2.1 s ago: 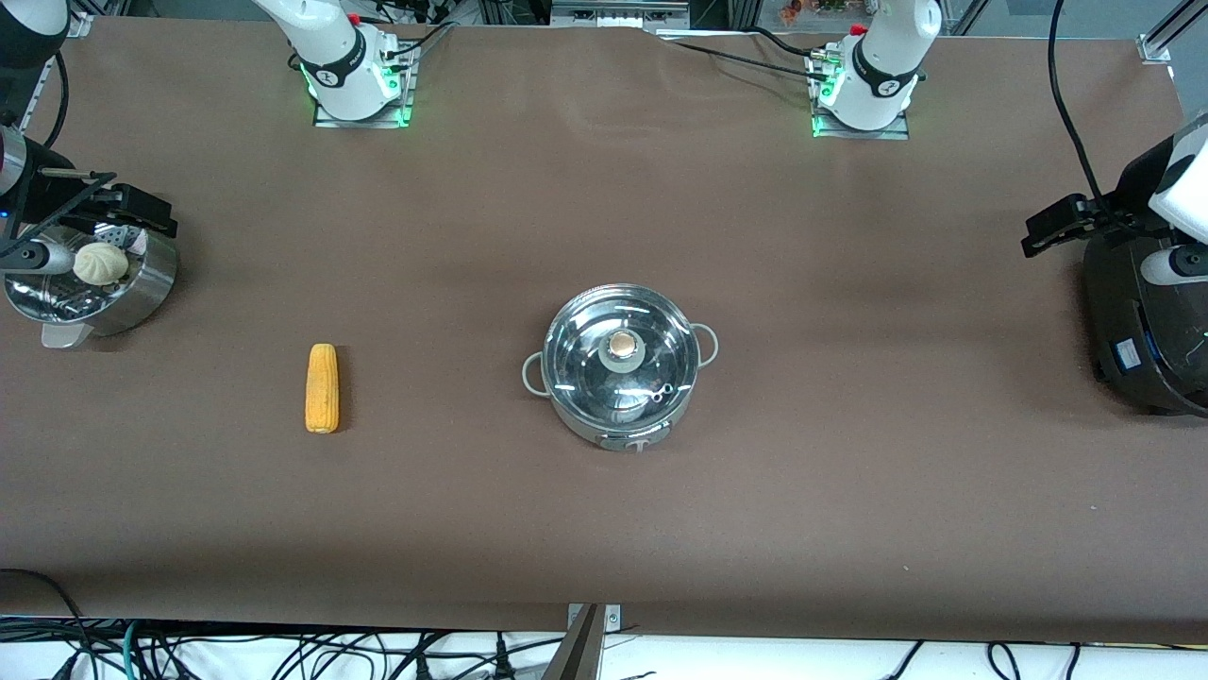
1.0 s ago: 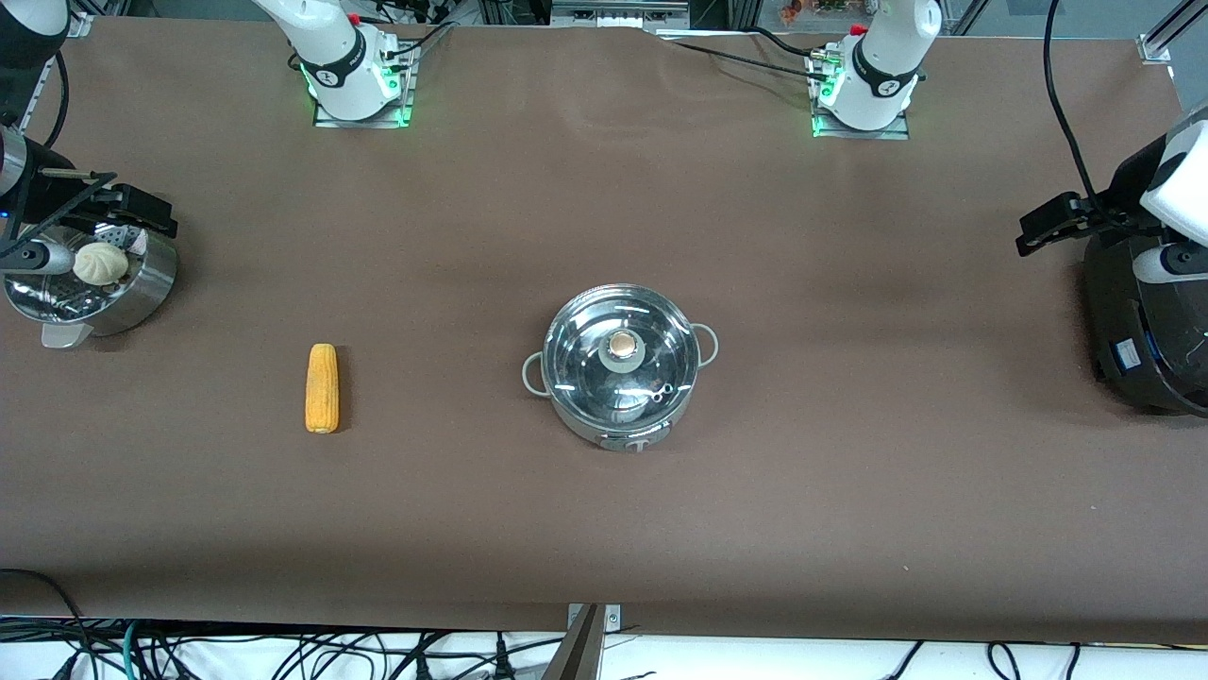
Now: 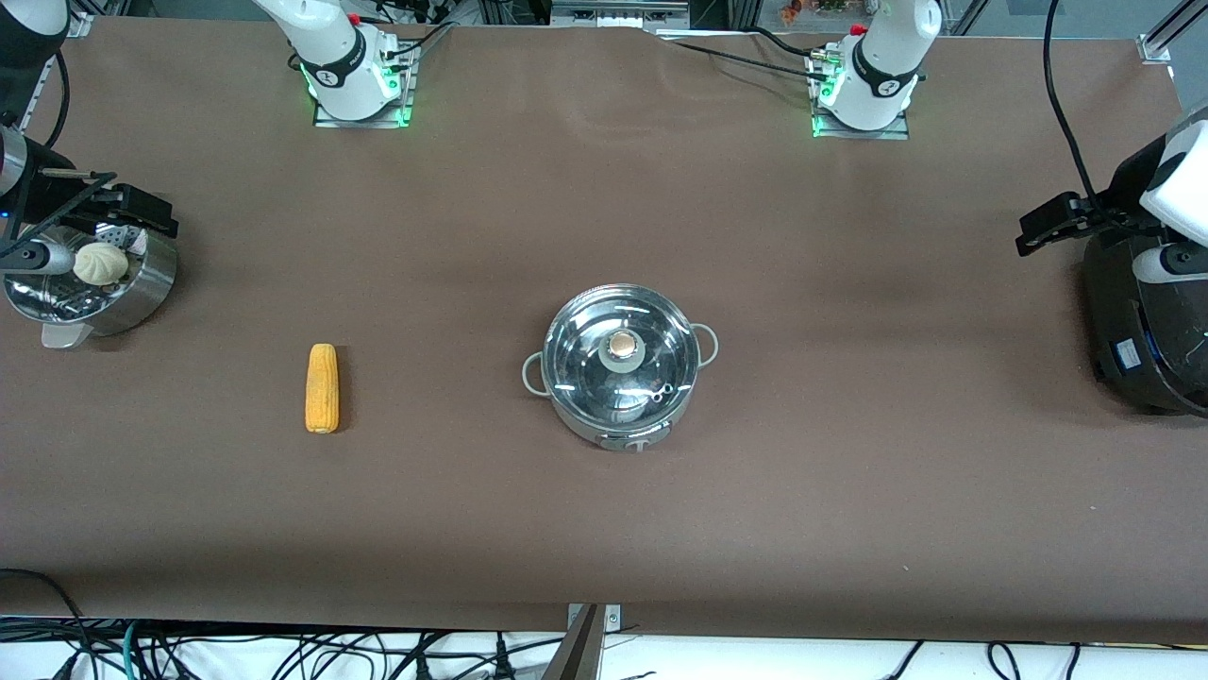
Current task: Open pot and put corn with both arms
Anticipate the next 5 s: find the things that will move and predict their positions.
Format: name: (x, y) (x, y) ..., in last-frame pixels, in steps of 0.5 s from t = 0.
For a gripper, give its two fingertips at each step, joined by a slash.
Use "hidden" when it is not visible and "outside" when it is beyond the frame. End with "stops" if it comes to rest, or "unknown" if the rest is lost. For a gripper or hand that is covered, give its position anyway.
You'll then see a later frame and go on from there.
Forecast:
robot's right gripper: (99, 227)/(171, 230) (99, 228)/(171, 231) (92, 238)/(144, 247) (127, 261)/(194, 265) stops

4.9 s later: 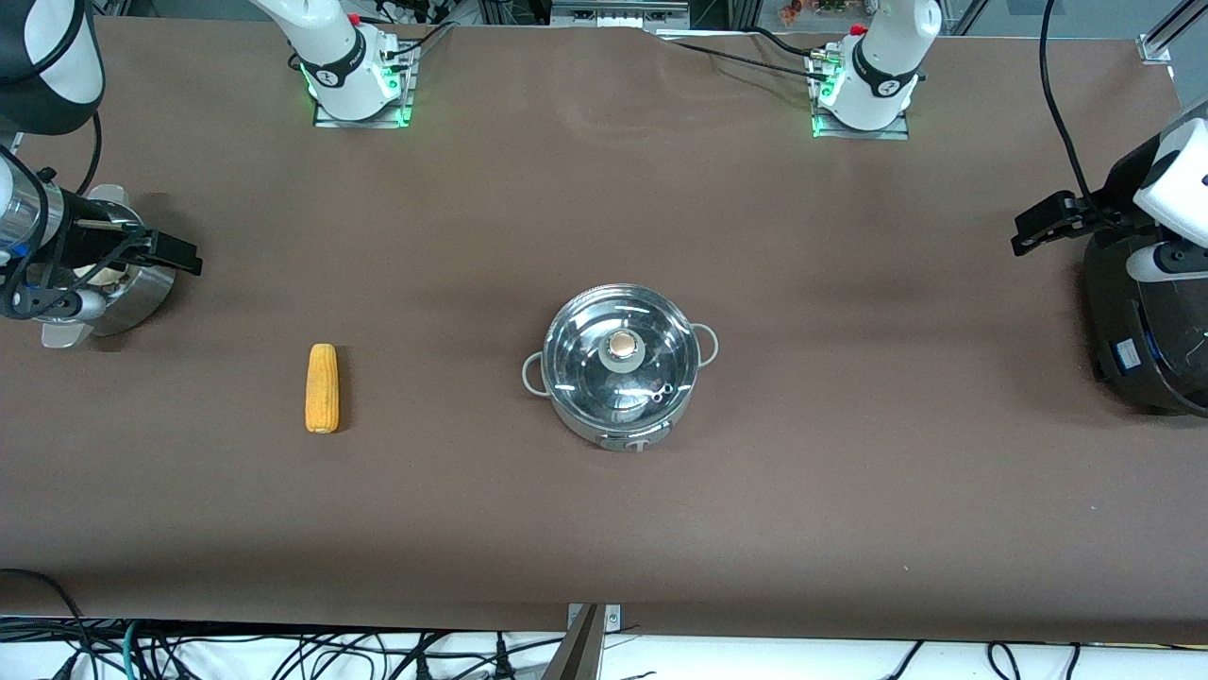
robot's left gripper: (1018, 247)/(1095, 241) (1017, 253)/(1094, 247) (1014, 261)/(1090, 256) (1011, 267)/(1086, 262) (1012, 272)/(1086, 266) (1012, 273)/(1086, 268) (978, 299)/(1046, 295) (929, 277)/(1000, 273) (804, 256)/(873, 246) (689, 273)/(753, 258) (628, 321)/(688, 307)
robot's right gripper: (128, 263)/(195, 267) (128, 263)/(195, 267) (123, 265)/(192, 268) (125, 267)/(193, 269) (125, 267)/(193, 269) (127, 269)/(196, 270) (128, 269)/(196, 271) (128, 269)/(196, 271) (128, 269)/(196, 271) (131, 280)/(198, 282) (157, 325)/(220, 327)

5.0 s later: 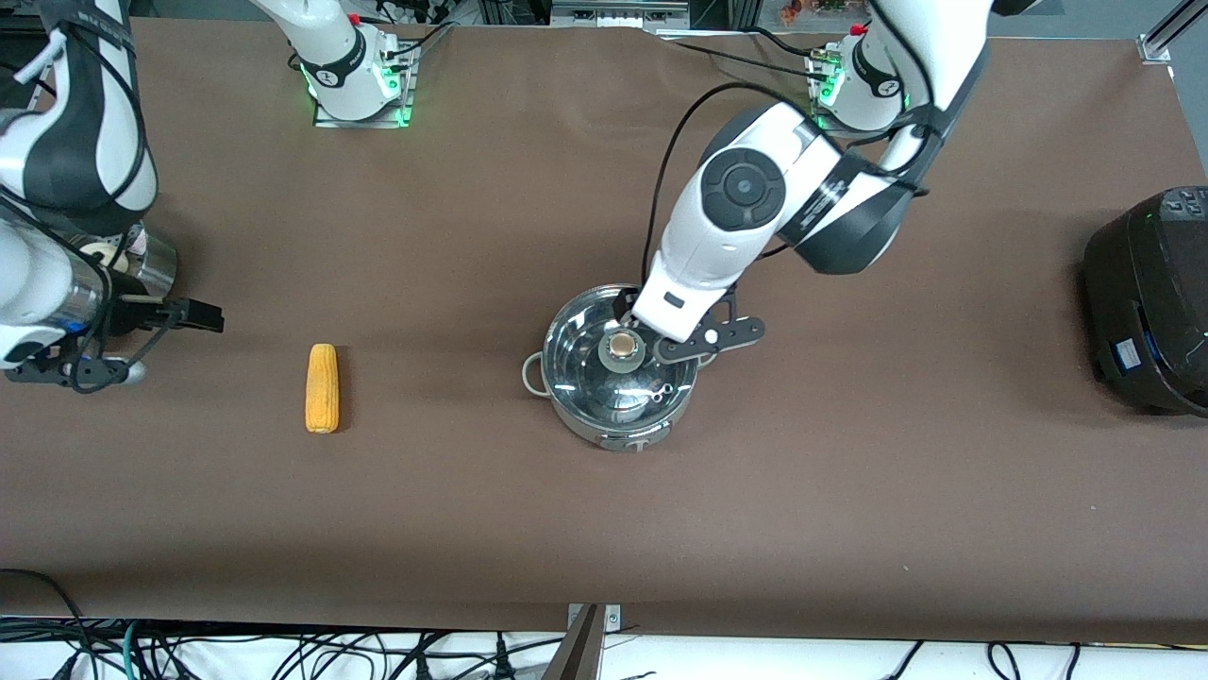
yellow corn cob: (323, 387) (323, 387) (323, 387) (323, 387) (323, 387) (323, 387) (322, 387) (315, 385) (304, 362) (379, 334) (466, 329)
glass pot lid with metal knob: (621, 353) (621, 353) (621, 353) (621, 353) (621, 353) (621, 353) (653, 353) (769, 363) (893, 359) stops
robot's left gripper: (633, 318)/(693, 304) (581, 328)/(637, 316) (588, 342)/(644, 333) (597, 347)/(646, 340) (605, 347)/(637, 343) (606, 347)/(636, 343) (634, 331)/(667, 327) (748, 350)/(784, 349) (905, 344)/(941, 348) (923, 342)/(953, 344) (879, 356)/(906, 358)
robot's right gripper: (154, 321)/(217, 323) (211, 367)/(269, 366) (259, 377)/(313, 374) (279, 389)/(330, 384) (287, 393)/(338, 388) (294, 395)/(342, 391) (310, 396)/(333, 394) (306, 393)/(324, 391) (284, 368)/(304, 365) (336, 344)/(358, 342) (480, 334)/(502, 334)

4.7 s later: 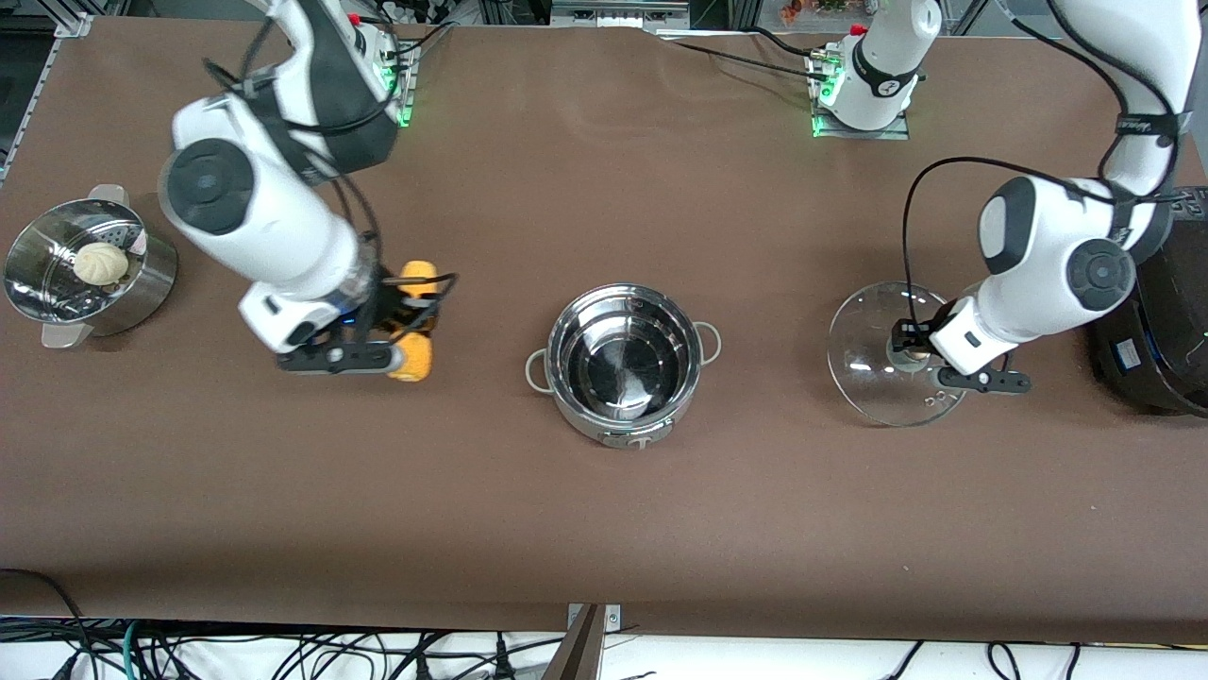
yellow corn cob: (413, 321) (510, 335) (606, 349) (621, 353) (628, 358) (626, 365) stops
glass pot lid with metal knob: (900, 353) (887, 364) (874, 376) stops
robot's left gripper: (897, 346)/(925, 349) (871, 365)/(897, 368) (870, 368)/(908, 369) (928, 333)/(987, 335) (1015, 284)/(1087, 283) (1056, 274)/(1135, 272) (1042, 270)/(1122, 267) (1024, 257)/(1105, 256) (1032, 249)/(1113, 245) stops
robot's right gripper: (403, 331)/(425, 331) (531, 348)/(552, 348) (595, 356)/(615, 356) (613, 362)/(632, 362) (604, 361)/(647, 363) (589, 349)/(645, 349) (452, 329)/(519, 328) (274, 327)/(345, 328) (155, 295)/(227, 304) (93, 257)/(163, 273) (102, 224)/(176, 235)

